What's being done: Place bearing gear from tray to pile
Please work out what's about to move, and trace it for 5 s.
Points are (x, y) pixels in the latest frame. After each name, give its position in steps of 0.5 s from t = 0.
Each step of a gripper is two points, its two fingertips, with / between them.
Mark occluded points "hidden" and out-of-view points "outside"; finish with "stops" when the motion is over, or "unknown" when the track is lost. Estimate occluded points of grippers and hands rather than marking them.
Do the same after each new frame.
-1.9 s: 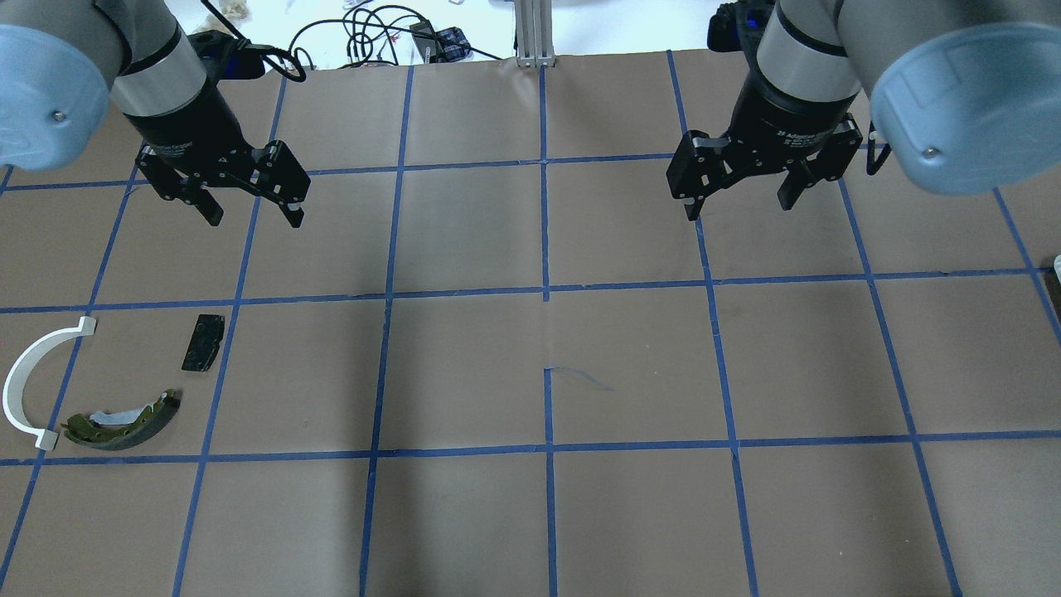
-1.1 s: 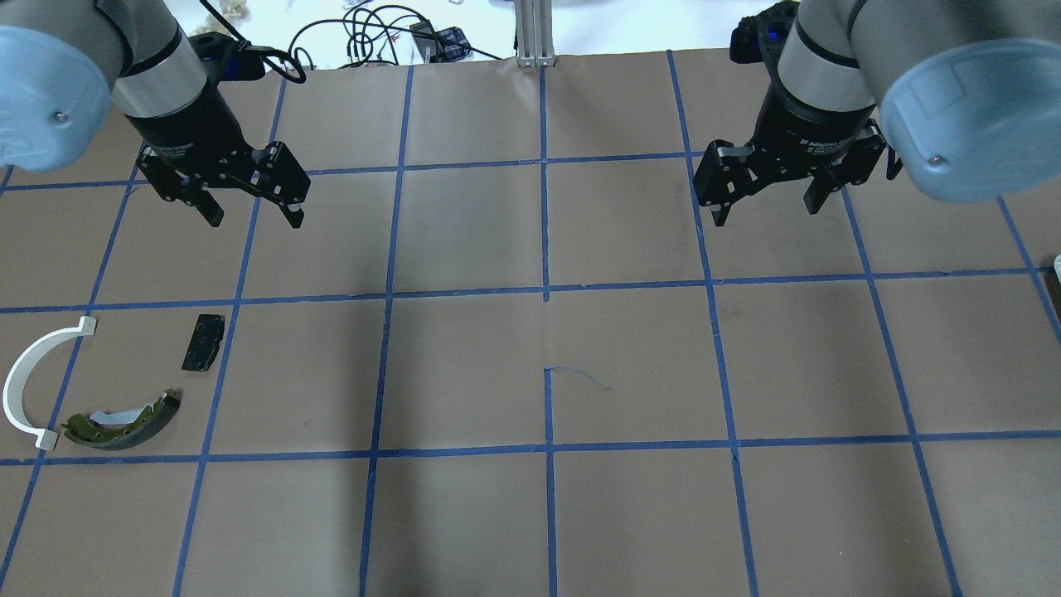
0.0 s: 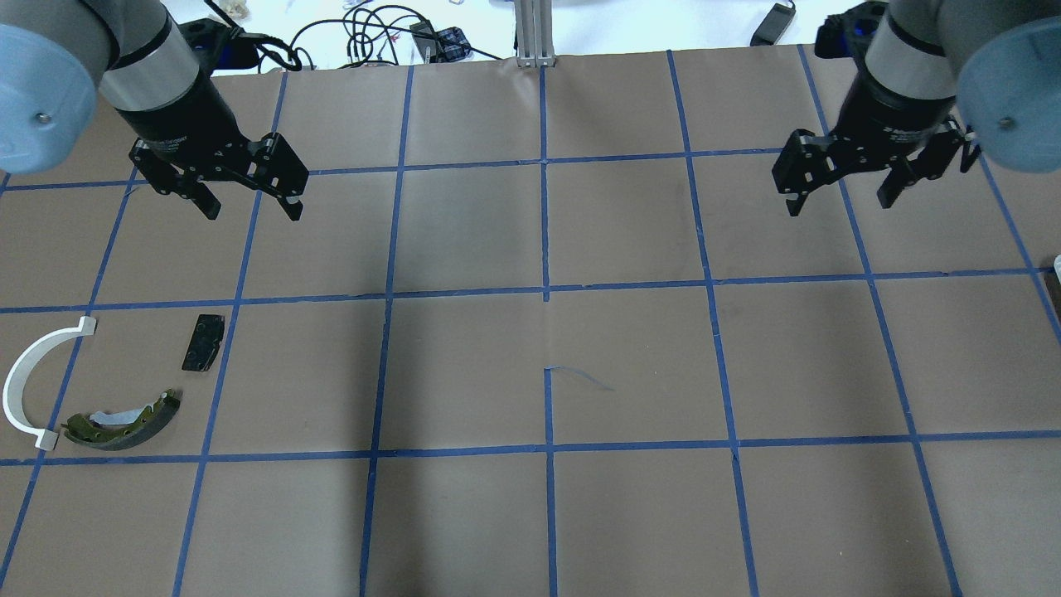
small black bearing gear: hidden hidden hidden hidden hidden hidden hidden hidden hidden (1008, 272) (885, 258)
robot's right gripper: (797, 209)/(883, 200) (1008, 238)/outside outside outside outside outside outside outside outside outside (890, 248)/(907, 246)

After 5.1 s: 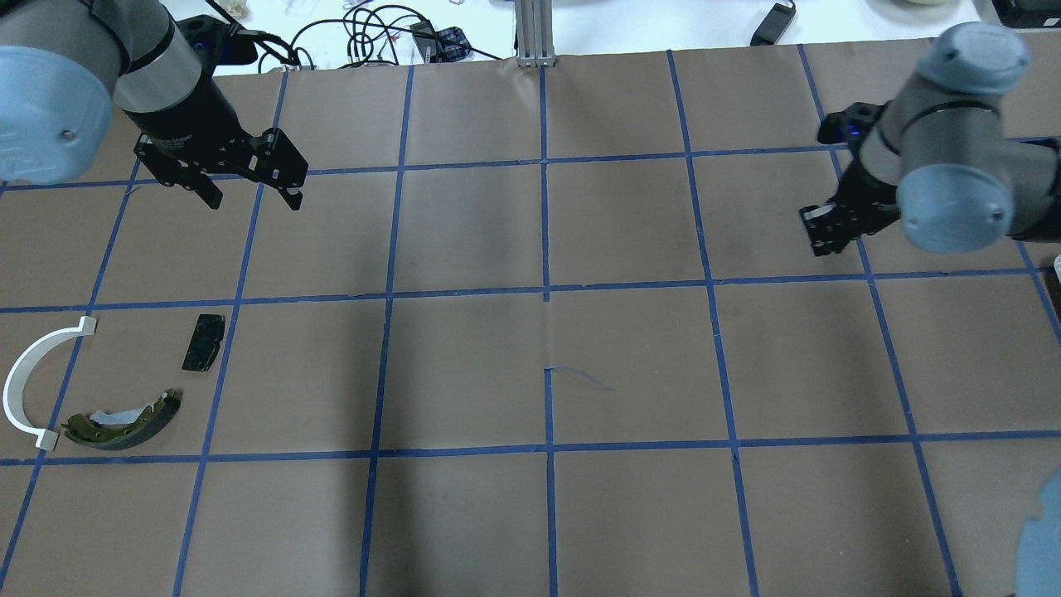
small black bearing gear: (821, 250) (616, 307) (489, 372) (489, 378) (489, 378) (489, 378) (489, 378) (489, 378) (489, 378) (489, 377) (464, 353)
robot's left gripper: (224, 204)/(297, 205) (222, 205)/(296, 205) (224, 213)/(297, 213) (234, 225)/(306, 225) (310, 268)/(380, 268) (393, 319)/(458, 319) (436, 350)/(497, 348) (455, 366)/(512, 366) (463, 374)/(510, 375) (471, 376)/(505, 377) (470, 360)/(486, 361)
robot's right gripper: (823, 250)/(839, 248) (616, 311)/(632, 309) (502, 373)/(519, 371) (514, 312)/(575, 305) (736, 241)/(803, 231) (964, 253)/(1038, 242) outside outside outside outside outside

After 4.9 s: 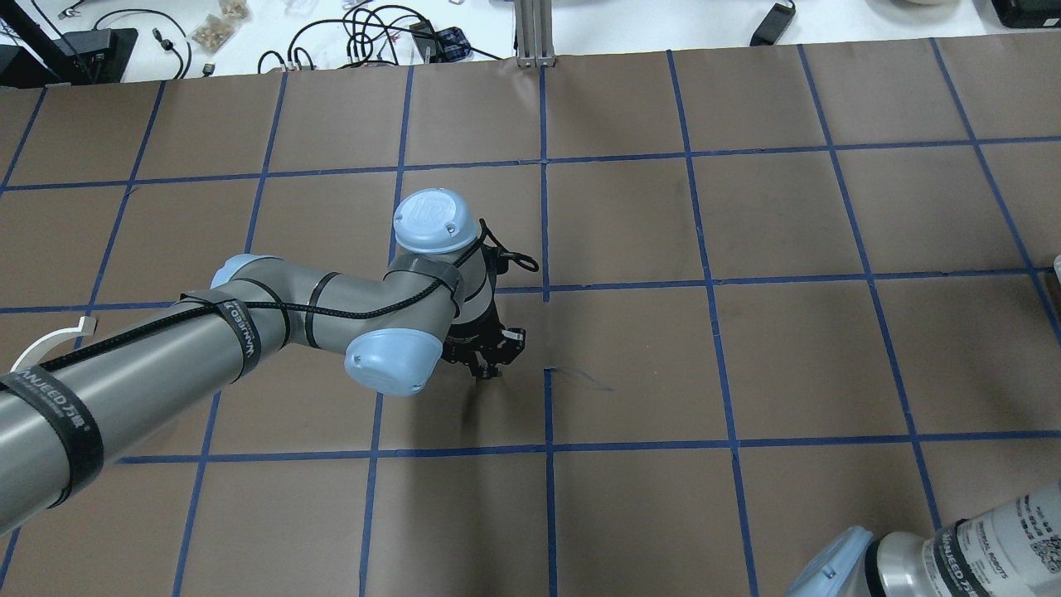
small black bearing gear: (487, 373) (401, 297) (257, 256) (165, 288) (155, 316) (152, 330) (152, 339) stops
small black bearing gear: hidden hidden hidden hidden (858, 233) (635, 288) (506, 350) (494, 363) stops
robot's left gripper: (478, 371)/(493, 371) (401, 301)/(417, 302) (250, 255)/(266, 256) (151, 292)/(167, 293) (152, 318)/(166, 318) (147, 331)/(161, 332) (147, 339)/(160, 339) (136, 337)/(167, 339) (134, 291)/(189, 296) (245, 239)/(303, 241) (376, 245)/(436, 246)
robot's right gripper: outside outside outside outside (856, 224)/(873, 222) (619, 275)/(636, 278) (509, 362)/(524, 364) (513, 310)/(552, 316) (640, 210)/(710, 209) (756, 149)/(841, 145) (736, 163)/(829, 151)

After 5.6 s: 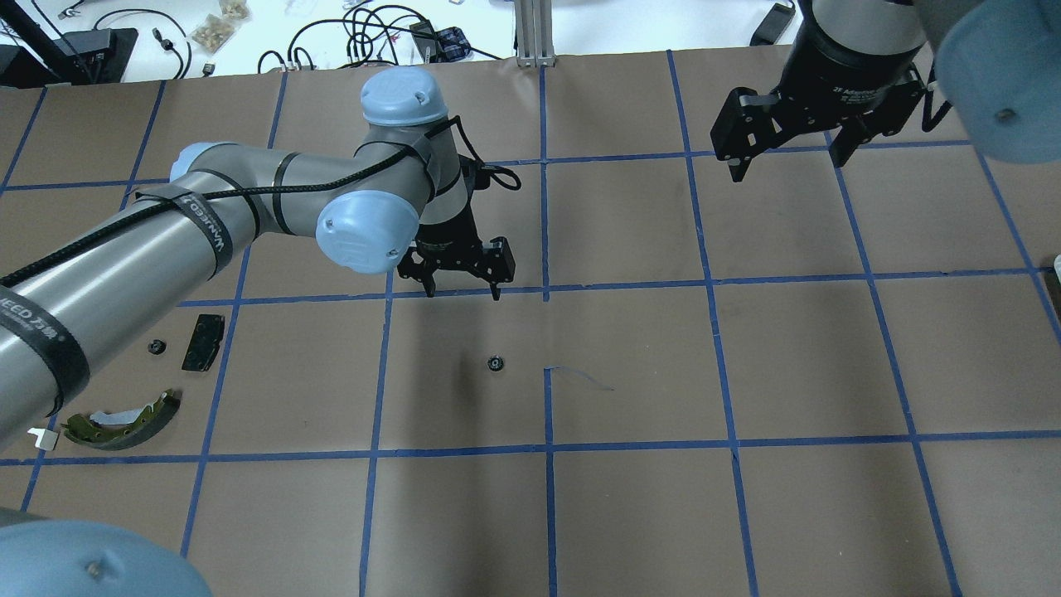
small black bearing gear: (494, 363) (494, 363) (494, 363) (494, 363) (485, 358) (406, 307) (237, 282) (135, 298) (125, 319) (128, 326) (136, 335)
robot's left gripper: (435, 293)/(495, 296) (444, 329)/(502, 332) (461, 353)/(517, 354) (469, 364)/(516, 364) (483, 362)/(499, 362) (400, 310)/(416, 310) (224, 276)/(241, 276) (118, 301)/(133, 302) (120, 321)/(134, 322) (125, 327)/(139, 328) (131, 336)/(144, 337)
robot's right gripper: (739, 175)/(832, 161) (734, 179)/(824, 166) (762, 179)/(855, 168) stops

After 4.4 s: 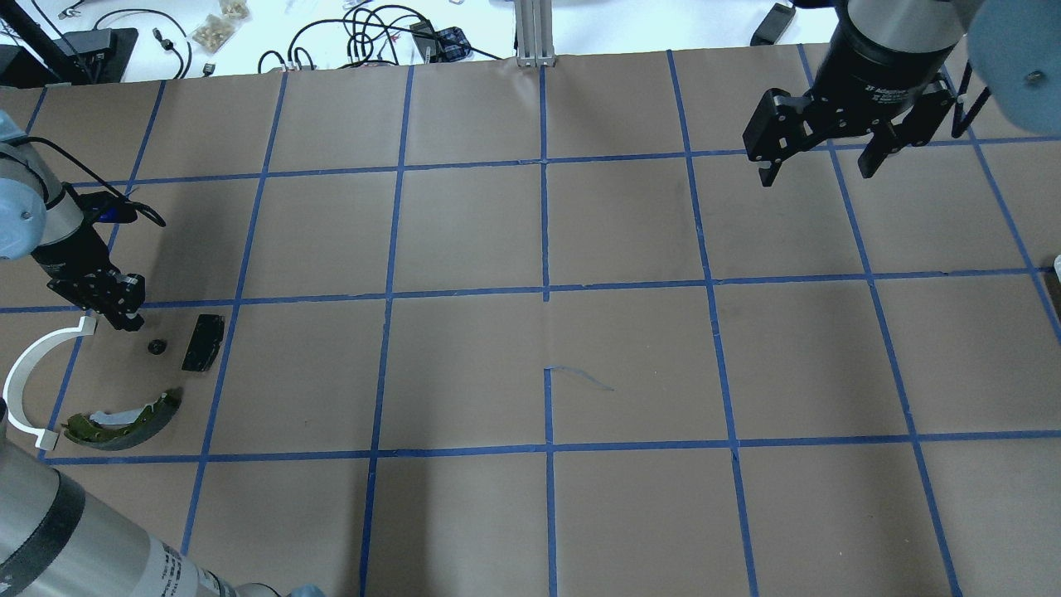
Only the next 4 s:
small black bearing gear: (128, 325) (135, 334) (139, 337) stops
robot's left gripper: (124, 326)/(138, 327) (130, 335)/(144, 336) (131, 338)/(145, 338) (119, 339)/(146, 340) (91, 326)/(139, 328) (87, 270)/(146, 272) (145, 199)/(211, 198) (216, 172)/(289, 177) (249, 208)/(324, 221)

